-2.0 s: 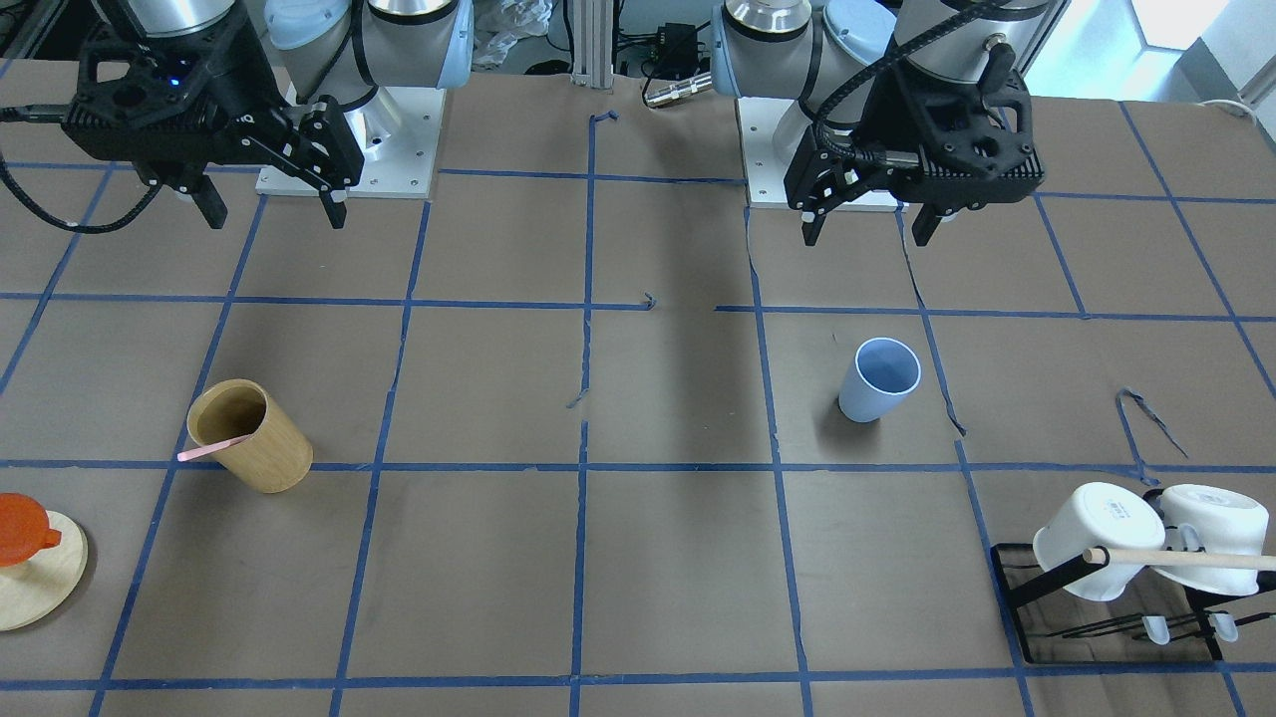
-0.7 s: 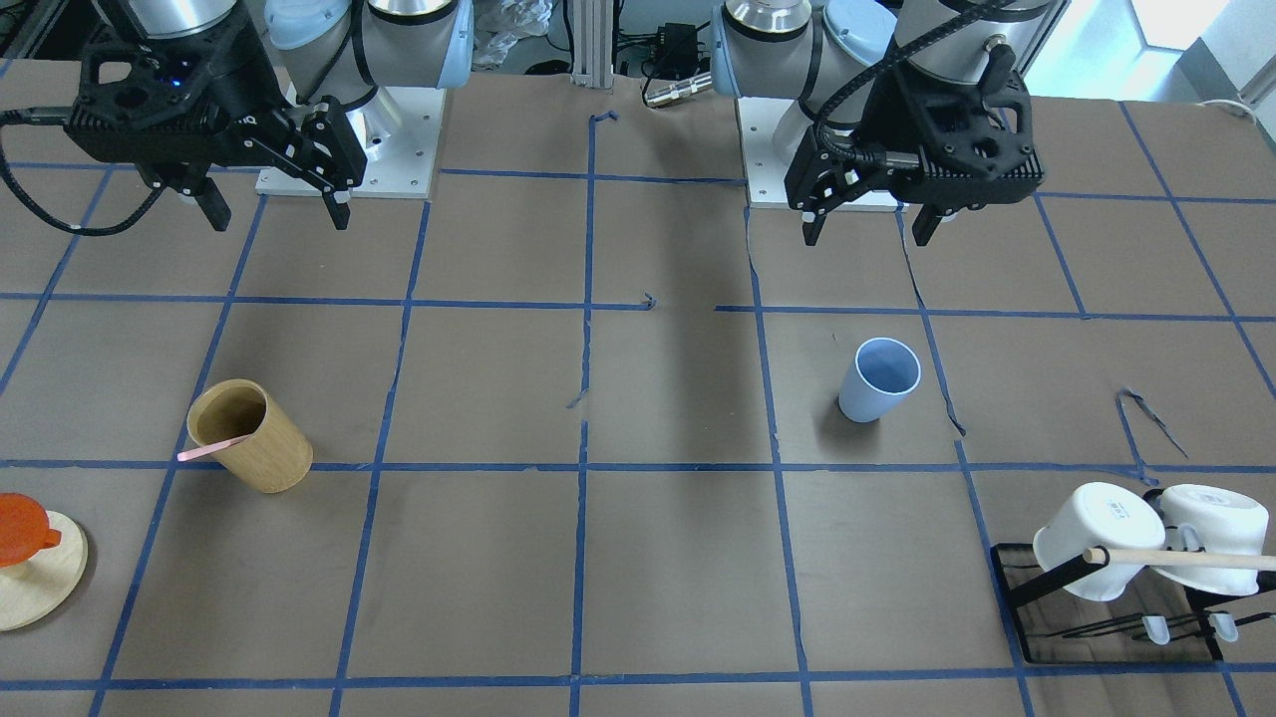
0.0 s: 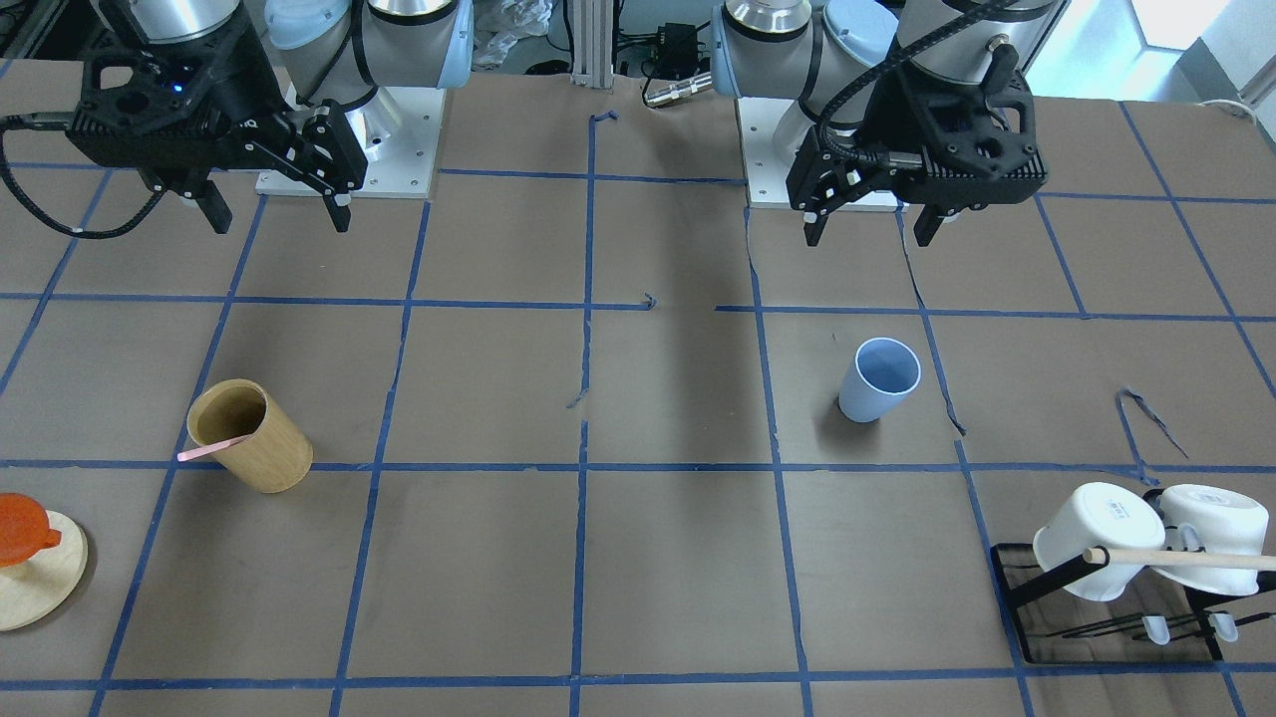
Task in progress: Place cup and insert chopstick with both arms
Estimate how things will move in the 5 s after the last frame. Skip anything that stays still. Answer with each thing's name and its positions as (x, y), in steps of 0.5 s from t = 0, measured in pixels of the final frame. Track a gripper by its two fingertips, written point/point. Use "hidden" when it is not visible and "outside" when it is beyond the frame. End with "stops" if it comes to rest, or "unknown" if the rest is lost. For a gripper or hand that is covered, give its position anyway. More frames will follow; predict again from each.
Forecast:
light blue cup: (879, 378) (879, 378) (879, 378) (879, 379) (878, 379) (877, 380) (837, 411) (781, 446) (684, 484) (588, 522) (579, 523)
robot's left gripper: (914, 239)/(814, 240) (919, 247)/(821, 249) (900, 336)/(817, 342) (886, 361)/(816, 369) (875, 360)/(821, 367) (850, 370)/(847, 370) (853, 395)/(850, 396) (754, 435)/(751, 436) (629, 489)/(625, 489) (568, 502)/(564, 502) (576, 499)/(546, 503)
robot's right gripper: (341, 226)/(232, 227) (341, 226)/(232, 227) (341, 226)/(232, 227) (341, 226)/(232, 227) (341, 226)/(232, 227) (341, 226)/(232, 227) (342, 226)/(233, 228) (342, 226)/(233, 227) (342, 227)/(233, 227) (337, 225)/(226, 225) (299, 253)/(185, 250)

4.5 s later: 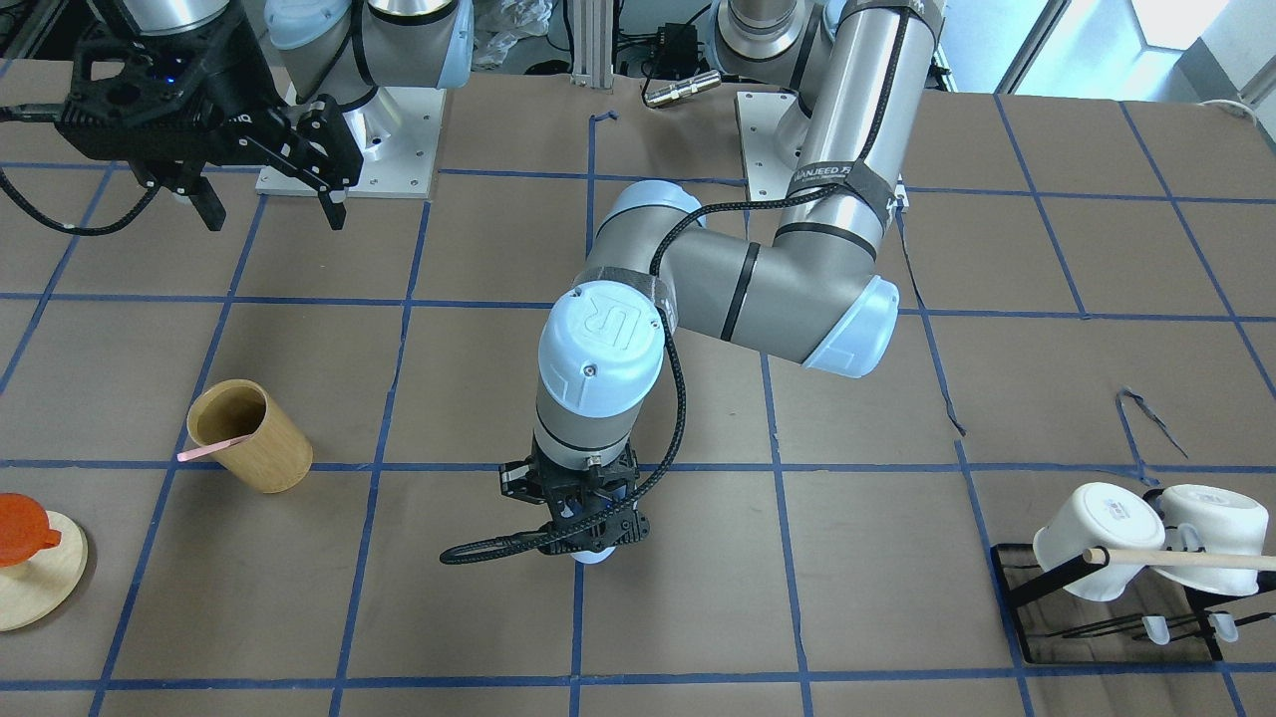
pink chopstick: (225, 444) (225, 444) (225, 444) (225, 444) (225, 444) (225, 444) hidden hidden hidden (266, 413) (448, 459)
robot's left gripper: (566, 501)/(563, 502) (580, 499)/(543, 504) (654, 436)/(563, 442) (758, 298)/(663, 293) (824, 259)/(731, 249) (888, 265)/(792, 255) (890, 260)/(794, 251) (892, 255)/(796, 246) stops
robot's right gripper: (336, 224)/(225, 225) (295, 257)/(182, 255) (242, 359)/(127, 357) (233, 465)/(124, 467) (249, 450)/(148, 461) (249, 438)/(161, 451) (230, 445)/(189, 451) (211, 450)/(202, 452) (170, 434)/(160, 435) (240, 388)/(228, 390) (450, 439)/(439, 441)

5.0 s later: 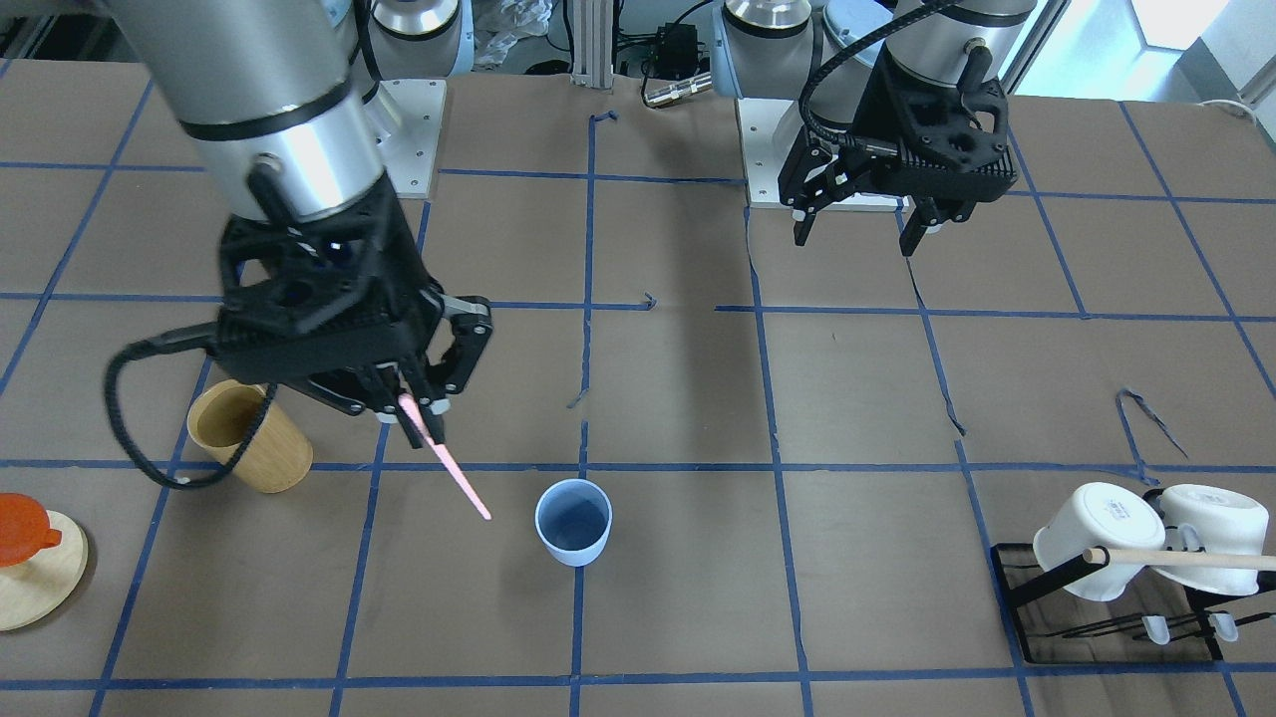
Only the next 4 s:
pink chopstick: (445, 458) (482, 472) (519, 486) (556, 500) (563, 521) (567, 543) stops
robot's right gripper: (432, 433)/(420, 436) (526, 471)/(515, 473) (558, 470)/(548, 472) (560, 476)/(551, 478) (571, 493)/(537, 500) (495, 499)/(385, 510) (328, 423)/(218, 431) (331, 243)/(212, 253) (328, 225)/(211, 235)

